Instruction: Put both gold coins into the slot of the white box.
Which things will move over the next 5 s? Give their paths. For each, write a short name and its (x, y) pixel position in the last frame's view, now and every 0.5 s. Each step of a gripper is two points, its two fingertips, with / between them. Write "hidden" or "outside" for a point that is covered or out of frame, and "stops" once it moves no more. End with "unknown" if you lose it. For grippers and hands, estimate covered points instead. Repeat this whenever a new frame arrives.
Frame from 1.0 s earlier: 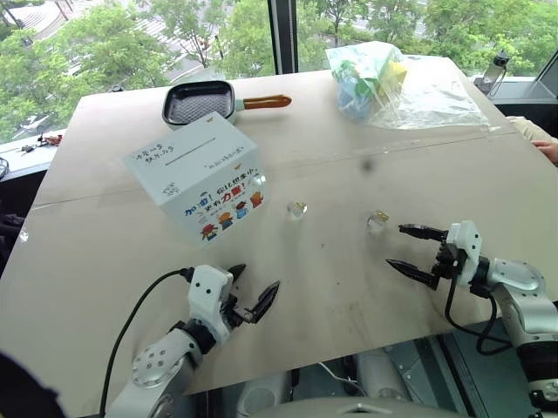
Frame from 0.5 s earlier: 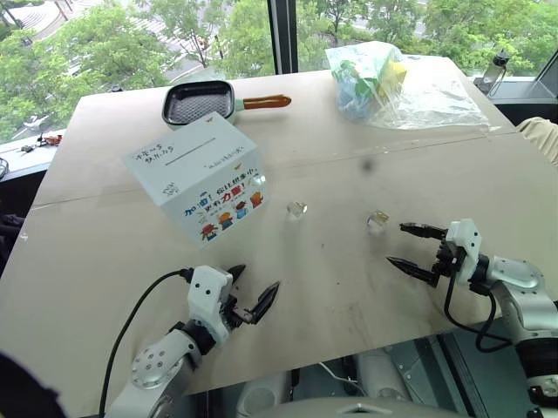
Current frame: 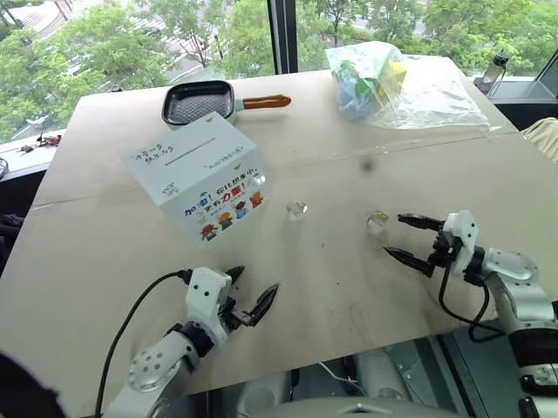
gold coin: (381, 216) (381, 216) (381, 216) (336, 196) (308, 179) (292, 169) (276, 158) (239, 135) (186, 118) (174, 134) hidden
gold coin: (302, 207) (302, 207) (302, 207) (302, 207) hidden hidden (300, 206) (298, 206) (297, 206) (291, 205) (289, 205)
left gripper: (245, 266)/(279, 283) (256, 251)/(287, 279) (262, 243)/(293, 276) (295, 192)/(315, 210) (294, 171)/(302, 176) (281, 160)/(286, 165) (267, 150)/(271, 153) (232, 126)/(236, 130) (182, 110)/(186, 114) (173, 126)/(176, 131) (172, 141)/(177, 147)
right gripper: (398, 217)/(383, 247) (383, 213)/(380, 226) (376, 212)/(378, 217) (335, 191)/(333, 195) (321, 174)/(317, 178) (329, 166)/(326, 171) (338, 158)/(335, 165) (329, 156)/(326, 165) (296, 153)/(289, 170) (291, 151)/(284, 168) (289, 151)/(281, 167)

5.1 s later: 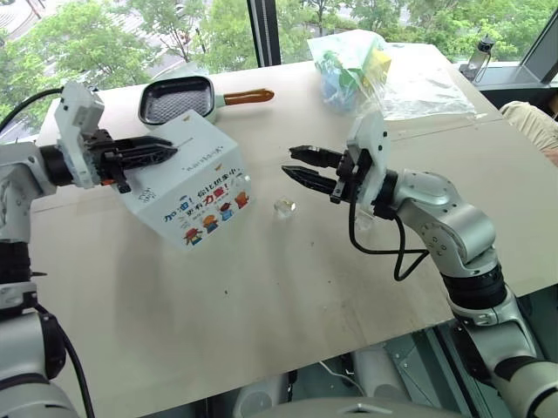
gold coin: (289, 205) (286, 205) (289, 203) (282, 193) (249, 159) (249, 149) (248, 140) (209, 143) (160, 146) hidden hidden
left gripper: (173, 144)/(178, 150) (209, 149)/(221, 179) (216, 199)/(232, 226) (223, 203)/(241, 226) (229, 148)/(249, 159) (236, 137)/(248, 145) (242, 127)/(247, 131) (209, 132)/(213, 136) (166, 139)/(169, 143) (169, 148)/(173, 152) (169, 146)/(182, 163)
right gripper: (289, 151)/(281, 167) (296, 184)/(289, 198) (289, 194)/(284, 205) (283, 188)/(280, 193) (254, 156)/(250, 160) (253, 145)/(249, 150) (251, 134)/(249, 139) (259, 129)/(248, 145) (270, 132)/(250, 164) (262, 137)/(244, 172) (261, 141)/(243, 178)

